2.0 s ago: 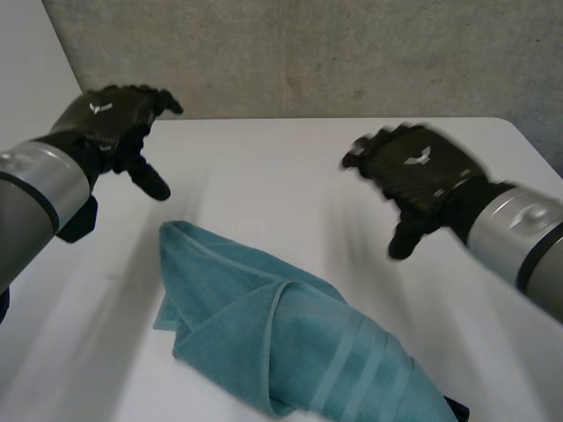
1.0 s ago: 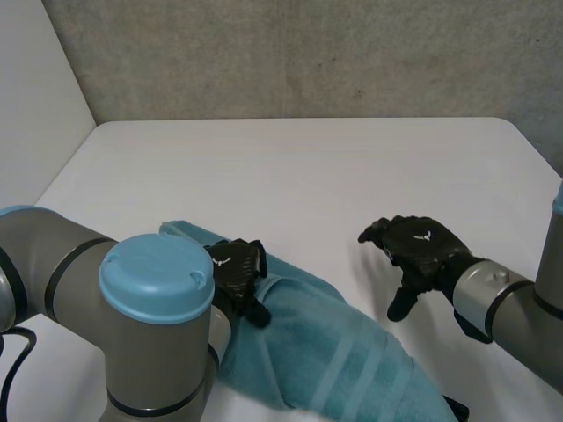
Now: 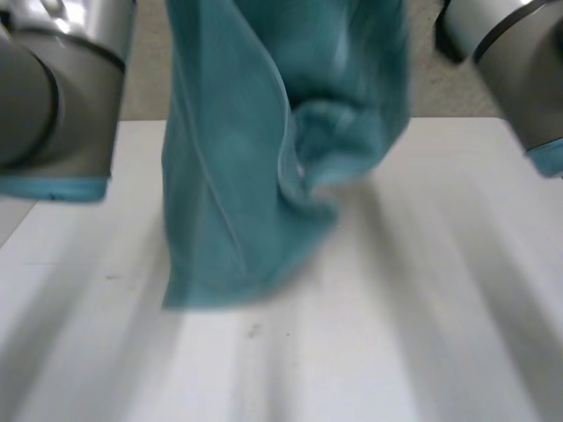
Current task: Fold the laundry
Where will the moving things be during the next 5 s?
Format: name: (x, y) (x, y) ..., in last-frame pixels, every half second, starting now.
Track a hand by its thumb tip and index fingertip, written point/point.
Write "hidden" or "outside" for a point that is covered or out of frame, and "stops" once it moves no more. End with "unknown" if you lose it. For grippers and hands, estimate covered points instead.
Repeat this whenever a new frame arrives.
teal towel: (268, 141) (304, 185) (308, 193) (311, 195) (311, 197) (302, 201) (298, 219) (296, 246) (295, 251) (295, 164) (295, 77)
left robot hand: outside (209, 200)/(219, 169) (245, 244)/(248, 195) (265, 260)/(258, 205) (258, 239)/(251, 186) (206, 163)/(214, 118) (197, 182)/(206, 130) (215, 263)/(218, 194) (230, 329)/(227, 245) outside outside
right robot hand: outside (367, 136)/(362, 119) (398, 114)/(382, 90) (400, 117)/(386, 92) (406, 124)/(394, 98) (415, 136)/(408, 115) (415, 162)/(409, 143) (408, 196)/(401, 177) (402, 224)/(395, 205) outside outside

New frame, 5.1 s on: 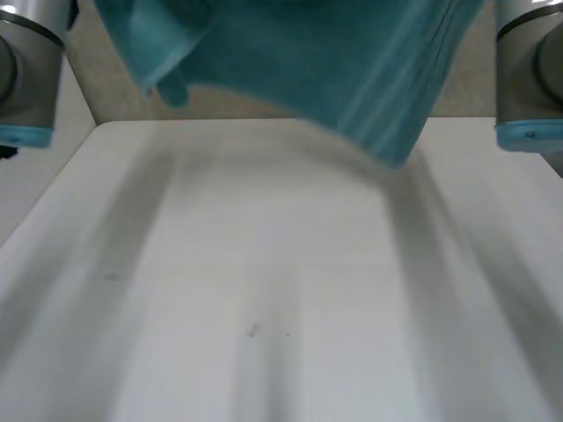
teal towel: (295, 60) (287, 146) (280, 232) (277, 231) (277, 231) (281, 222) (286, 237) (290, 64) (286, 137) (289, 207) (295, 207)
left robot hand: outside outside (191, 250)/(216, 199) (155, 331)/(168, 253) (163, 329)/(172, 266) (128, 275)/(129, 251) (113, 290)/(128, 255) outside (89, 154)/(97, 130) (109, 237)/(116, 211) (96, 239)/(103, 214)
right robot hand: outside outside (445, 222)/(439, 200) (442, 233)/(435, 212) (442, 236)/(435, 216) (449, 229)/(442, 208) (464, 283)/(443, 258) outside (463, 174)/(449, 152) (446, 276)/(430, 244) (471, 292)/(455, 244)

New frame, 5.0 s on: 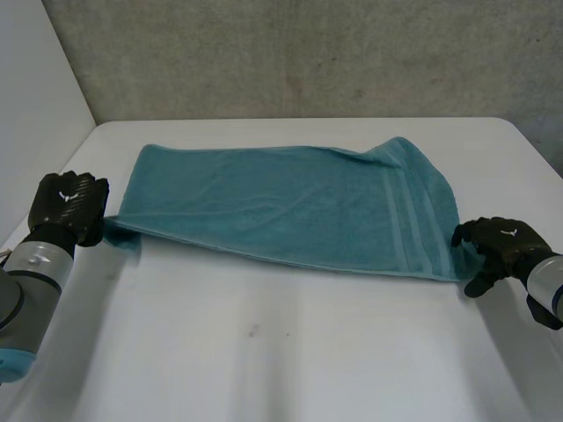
teal towel: (295, 207) (295, 207) (295, 199) (288, 249) (294, 245) (290, 232) (281, 175) (273, 117) (264, 60) (277, 135) (291, 210)
left robot hand: (96, 239)/(103, 214) (95, 239)/(102, 214) (89, 236)/(96, 215) (33, 296)/(48, 273) (92, 234)/(112, 205) (118, 212)/(138, 183) (99, 178)/(116, 148) (80, 143)/(95, 114) (62, 109)/(73, 79) (71, 178)/(86, 148) (81, 248)/(98, 216)
right robot hand: (471, 292)/(455, 244) (476, 281)/(463, 246) (501, 253)/(491, 234) (552, 323)/(544, 297) (516, 252)/(501, 231) (476, 236)/(465, 209) (491, 202)/(480, 176) (506, 169)/(495, 142) (521, 136)/(509, 108) (535, 192)/(524, 167) (550, 248)/(538, 225)

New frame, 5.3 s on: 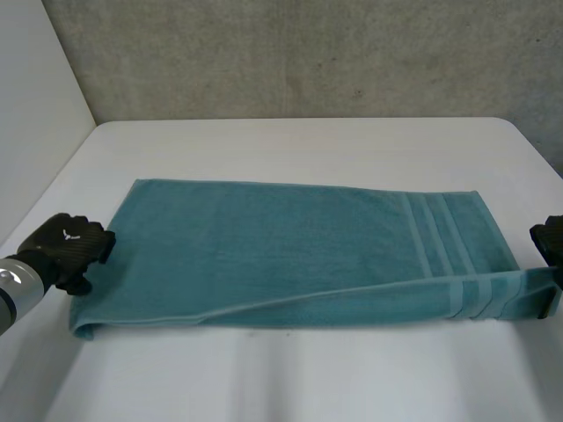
teal towel: (299, 255) (304, 251) (304, 250) (304, 249) (299, 248) (296, 250) (295, 249) (295, 242) (295, 236) (295, 235) (314, 237)
left robot hand: (86, 289)/(106, 258) (102, 327)/(131, 251) (80, 306)/(101, 250) (57, 285)/(71, 248) (19, 271)/(33, 241) (59, 257)/(77, 228) (85, 240)/(106, 207) (92, 220)/(113, 171) (98, 201)/(119, 136) (110, 238)/(122, 164) (113, 250)/(123, 174)
right robot hand: (559, 281)/(547, 260) (555, 275)/(544, 251) (553, 278)/(542, 255) (552, 281)/(540, 259) (559, 293)/(544, 274) (541, 263)/(525, 242) (528, 237)/(512, 209) (522, 218)/(509, 174) (517, 200)/(505, 139) (509, 257)/(492, 202) (497, 231)/(481, 187)

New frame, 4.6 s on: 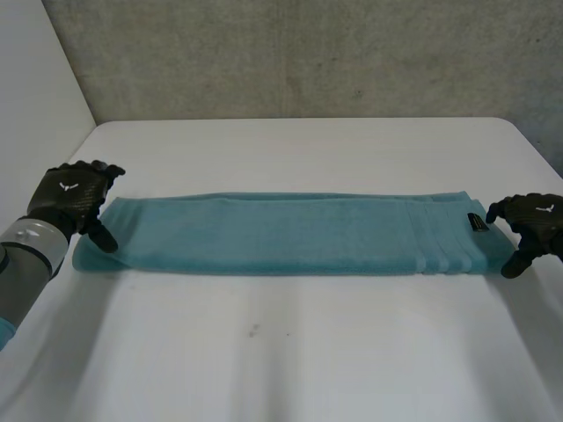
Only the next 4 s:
teal towel: (295, 235) (319, 237) (343, 240) (346, 243) (327, 245) (313, 246) (294, 245) (266, 247) (267, 248)
left robot hand: (113, 248)/(122, 172) (113, 250)/(123, 174) (113, 252)/(123, 176) (140, 254)/(154, 180) (209, 256)/(232, 186) (245, 259)/(268, 198) (176, 250)/(190, 179) (147, 248)/(155, 169) (221, 280)/(222, 213)
right robot hand: (508, 273)/(489, 220) (495, 221)/(479, 179) (481, 170)/(469, 137) (447, 168)/(434, 132) (419, 237)/(403, 178) (418, 273)/(403, 231) (347, 260)/(327, 230) (243, 290)/(217, 251) (288, 278)/(274, 221)

